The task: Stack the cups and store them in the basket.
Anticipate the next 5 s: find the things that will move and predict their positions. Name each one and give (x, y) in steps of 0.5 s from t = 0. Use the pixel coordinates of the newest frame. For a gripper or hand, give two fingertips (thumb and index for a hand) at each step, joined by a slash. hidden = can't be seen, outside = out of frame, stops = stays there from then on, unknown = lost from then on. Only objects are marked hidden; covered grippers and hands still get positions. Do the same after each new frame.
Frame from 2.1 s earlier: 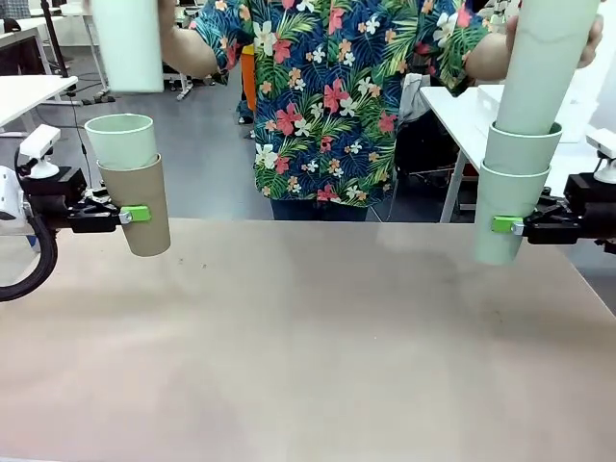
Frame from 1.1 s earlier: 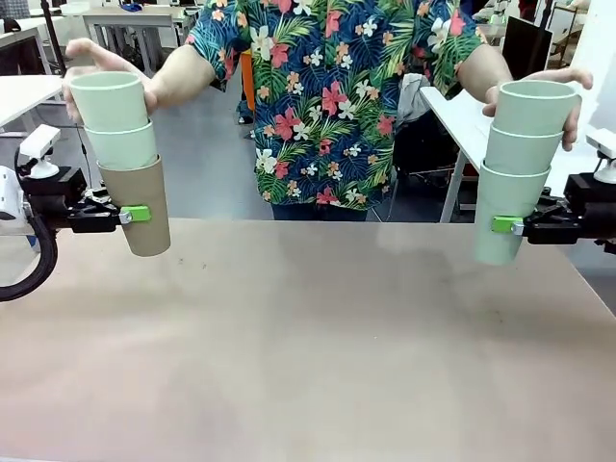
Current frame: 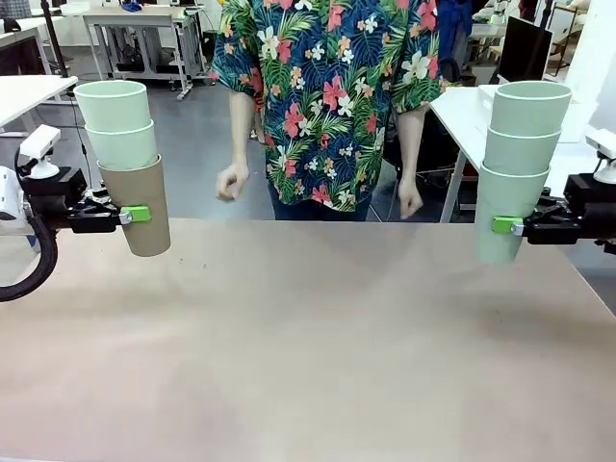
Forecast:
hand on the left: (231, 195)/(224, 199) (269, 201)/(264, 205) (264, 203)/(258, 207) (258, 205)/(252, 210) (259, 206)/(254, 211) (260, 207)/(255, 212) (272, 207)/(266, 212) (298, 205)/(292, 211) (336, 201)/(329, 208) (371, 187)/(365, 194) (402, 176)/(396, 183)
hand on the right: (404, 210)/(408, 217) (372, 202)/(376, 206) (371, 201)/(375, 205) (371, 196)/(374, 201) (371, 196)/(374, 202) (371, 197)/(374, 202) (372, 194)/(375, 199) outside outside outside outside

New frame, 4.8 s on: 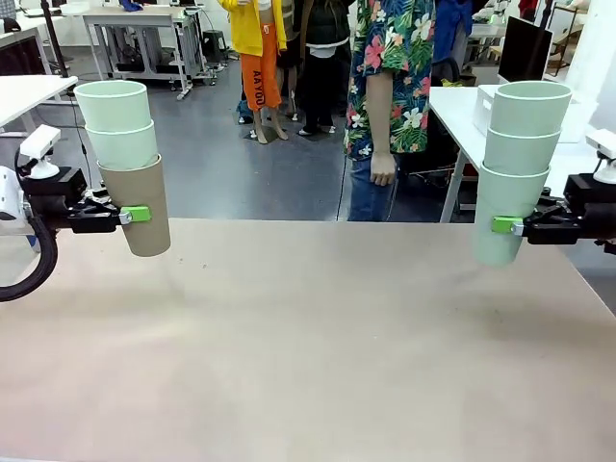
white plastic basket: (534, 113) (534, 113) (534, 113) (534, 113) (520, 110) (504, 109) (498, 98) (497, 81) (498, 71) (497, 76) (491, 83)
hand on the left: (395, 177)/(389, 184) (413, 176)/(407, 182) (435, 164)/(430, 171) (537, 92)/(543, 95) (567, 84)/(578, 90) (541, 96)/(553, 103) (525, 90)/(532, 99) (522, 73)/(525, 83) (522, 62)/(528, 69) (511, 63)/(517, 70) (497, 69)/(499, 78)
hand on the right: outside outside outside (472, 91)/(488, 106) (469, 85)/(470, 100) (457, 81)/(457, 93) (462, 67)/(465, 78) (477, 45)/(482, 57) (480, 35)/(484, 46) (488, 38)/(490, 49) (499, 44)/(501, 57)

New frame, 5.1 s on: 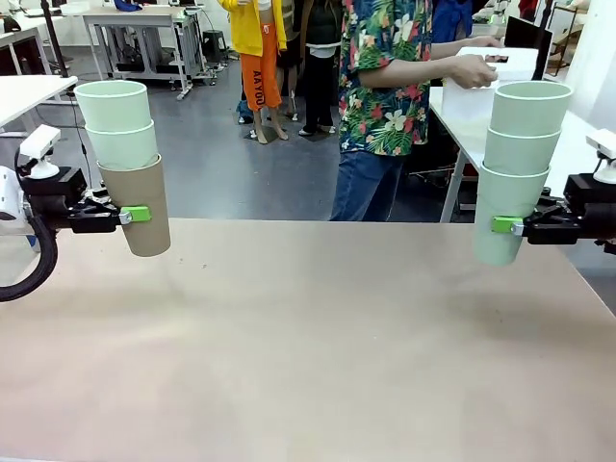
white plastic basket: (489, 85) (452, 106) (412, 119) (372, 133) (344, 150) (336, 172) (328, 195) (323, 205) (327, 207) (325, 208) (330, 218)
hand on the left: (494, 70)/(495, 80) (419, 89)/(417, 100) (361, 97)/(363, 108) (303, 106)/(309, 116) (261, 119)/(271, 129) (244, 136)/(256, 150) (226, 153)/(242, 170) (218, 164)/(236, 180) (220, 168)/(239, 184) (219, 168)/(237, 184) (225, 181)/(242, 196)
hand on the right: (500, 45)/(503, 59) (495, 67)/(476, 81) (467, 83)/(451, 96) (438, 98)/(426, 112) (423, 115)/(412, 130) (425, 137)/(414, 153) (428, 158)/(416, 175) (428, 168)/(415, 185) (427, 172)/(416, 187) (427, 172)/(415, 188) (432, 183)/(420, 198)

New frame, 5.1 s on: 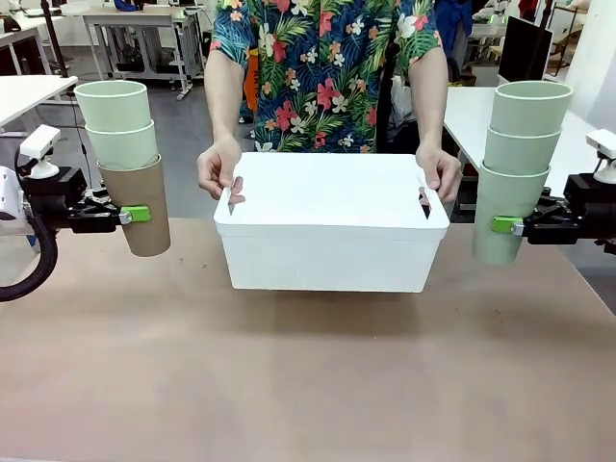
brown cup: (138, 205) (138, 205) (138, 205) (141, 201) (156, 181) (172, 161) (193, 148) (236, 162) (263, 180) (280, 200) (295, 220)
light green cup: (128, 167) (128, 167) (128, 167) (133, 162) (156, 139) (180, 116) (209, 102) (261, 125) (293, 150) (310, 177) (326, 203)
light green cup: (119, 134) (119, 134) (119, 134) (125, 129) (155, 104) (184, 79) (220, 65) (281, 93) (316, 124) (334, 157) (350, 189)
hand on the left: (226, 184)/(244, 199) (220, 199)/(241, 214) (220, 216)/(244, 214) (220, 219)/(239, 220) (220, 220)/(239, 221) (219, 221)/(238, 222) (218, 223)/(237, 223) (218, 224)/(237, 224) (219, 225)/(238, 226) (221, 226)/(239, 228) (223, 227)/(241, 230)
hand on the right: (433, 186)/(422, 200) (431, 171)/(421, 188) (422, 153)/(418, 172) (421, 158)/(417, 175) (420, 159)/(416, 176) (418, 161)/(415, 177) (417, 162)/(414, 179) (417, 165)/(415, 181) (419, 168)/(416, 184) (422, 172)/(419, 187) (425, 174)/(421, 190)
robot's left gripper: (151, 214)/(161, 191) (151, 214)/(161, 191) (151, 214)/(161, 191) (151, 214)/(161, 191) (149, 208)/(159, 186) (154, 163)/(162, 144) (212, 164)/(218, 141) (259, 180)/(260, 154) (293, 200)/(290, 175) (312, 223)/(308, 198) (308, 242)/(305, 217)

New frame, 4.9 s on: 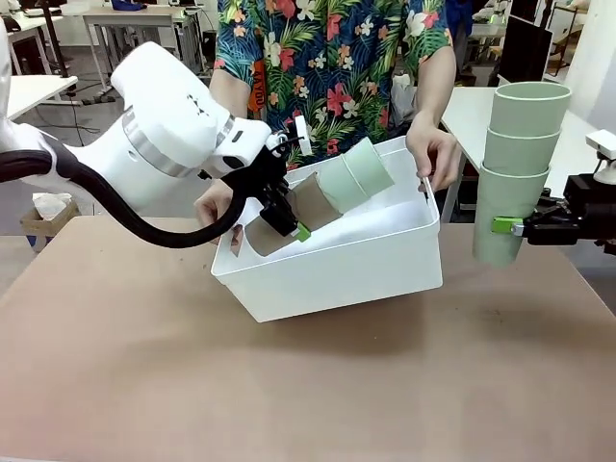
brown cup: (294, 217) (299, 235) (302, 251) (297, 258) (290, 250) (269, 225) (253, 235) (249, 240) (258, 249) (268, 260) (276, 269)
light green cup: (324, 198) (331, 221) (335, 239) (328, 247) (321, 241) (302, 222) (288, 241) (285, 247) (290, 252) (297, 259) (302, 263)
light green cup: (348, 184) (356, 209) (362, 230) (354, 239) (347, 234) (329, 219) (316, 246) (313, 254) (318, 255) (323, 257) (328, 257)
white plastic basket: (332, 231) (333, 231) (334, 230) (337, 229) (338, 224) (335, 222) (327, 229) (322, 230) stops
hand on the left: (222, 226)/(241, 230) (224, 229)/(242, 229) (226, 230)/(243, 227) (230, 230)/(246, 227) (229, 223)/(245, 221) (223, 215)/(239, 220) (221, 213)/(232, 224) (220, 213)/(229, 225) (218, 213)/(229, 222) (217, 212)/(228, 217) (215, 209)/(228, 211)
hand on the right: (424, 174)/(421, 190) (426, 174)/(422, 190) (426, 173)/(423, 188) (429, 174)/(425, 189) (430, 165)/(426, 181) (429, 165)/(424, 180) (423, 182)/(417, 197) (417, 185)/(413, 199) stops
robot's left gripper: (308, 238)/(304, 212) (317, 263)/(314, 237) (322, 281)/(320, 254) (326, 284)/(323, 254) (325, 277)/(322, 245) (304, 226)/(302, 196) (257, 170)/(260, 145) (275, 189)/(280, 163) (231, 173)/(239, 147) (155, 178)/(170, 149) (83, 185)/(102, 157)

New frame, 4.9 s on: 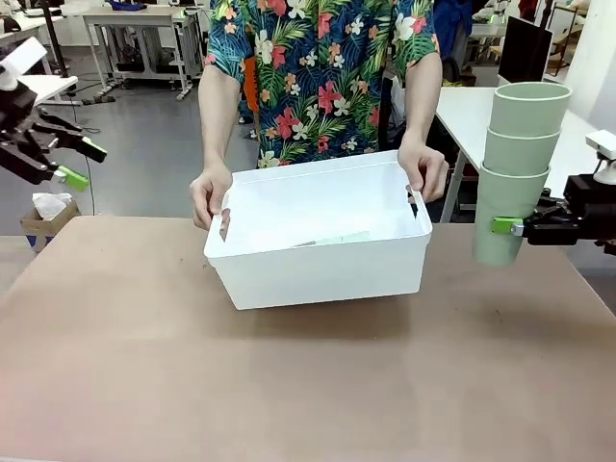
light green cup: (506, 213) (506, 213) (506, 213) (506, 213) (506, 213) (486, 187) (460, 156) (434, 124) (396, 151) (367, 180) (352, 205)
light green cup: (516, 172) (516, 172) (516, 172) (516, 172) (516, 172) (490, 146) (458, 114) (425, 81) (380, 117) (345, 155) (327, 186)
light green cup: (524, 137) (524, 137) (524, 137) (524, 137) (524, 137) (493, 109) (455, 74) (417, 39) (365, 83) (325, 131) (305, 169)
white plastic basket: (321, 228) (318, 223) (315, 218) (313, 213) (317, 213) (318, 215) (317, 216) (316, 218) (314, 220) (313, 224) (312, 226)
hand on the left: (216, 212)/(228, 214) (214, 199)/(226, 202) (213, 185)/(225, 190) (216, 162)/(227, 169) (224, 148)/(232, 156) (227, 146)/(234, 154) (229, 147)/(235, 155) (230, 147)/(237, 155) (227, 152)/(234, 160) (224, 156)/(232, 163) (223, 158)/(232, 165)
hand on the right: (417, 188)/(410, 201) (417, 188)/(409, 201) (418, 188)/(408, 201) (421, 199)/(408, 211) (426, 209)/(409, 215) (428, 213)/(410, 218) (429, 216)/(410, 221) (429, 218)/(411, 223) (427, 221)/(409, 226) (425, 225)/(408, 231) (424, 227)/(407, 234)
robot's right gripper: (479, 206)/(488, 224) (479, 206)/(488, 224) (479, 206)/(488, 224) (479, 206)/(488, 224) (479, 206)/(488, 224) (479, 205)/(487, 223) (464, 165)/(467, 183) (417, 122)/(410, 139) (376, 149)/(365, 168) (360, 180)/(348, 202) (345, 203)/(335, 227)

